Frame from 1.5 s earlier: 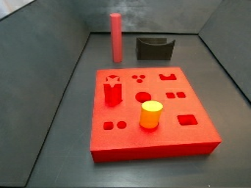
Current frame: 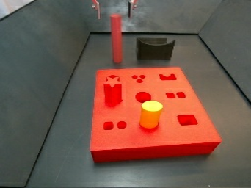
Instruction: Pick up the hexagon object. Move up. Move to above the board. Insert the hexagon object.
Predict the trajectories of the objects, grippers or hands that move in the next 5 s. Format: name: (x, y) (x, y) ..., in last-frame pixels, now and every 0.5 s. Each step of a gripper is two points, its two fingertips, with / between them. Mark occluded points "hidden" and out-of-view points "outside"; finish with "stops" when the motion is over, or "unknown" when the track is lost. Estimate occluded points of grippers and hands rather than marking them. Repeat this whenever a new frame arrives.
red hexagonal peg: (116, 38) (116, 38) (114, 38) (113, 37) (112, 32) (112, 18) (113, 4) hidden hidden hidden (113, 5)
gripper: (129, 18)/(103, 19) (129, 28)/(103, 30) (120, 29)/(109, 30) (120, 27)/(108, 28) (118, 24)/(106, 25) (119, 6)/(106, 7) outside outside outside outside outside

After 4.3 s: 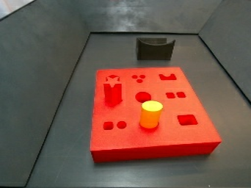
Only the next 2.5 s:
red hexagonal peg: hidden (115, 1) (110, 11) (105, 20) (113, 42) (113, 48)
gripper: outside outside outside outside (124, 30)/(105, 30) (123, 36)/(106, 37)

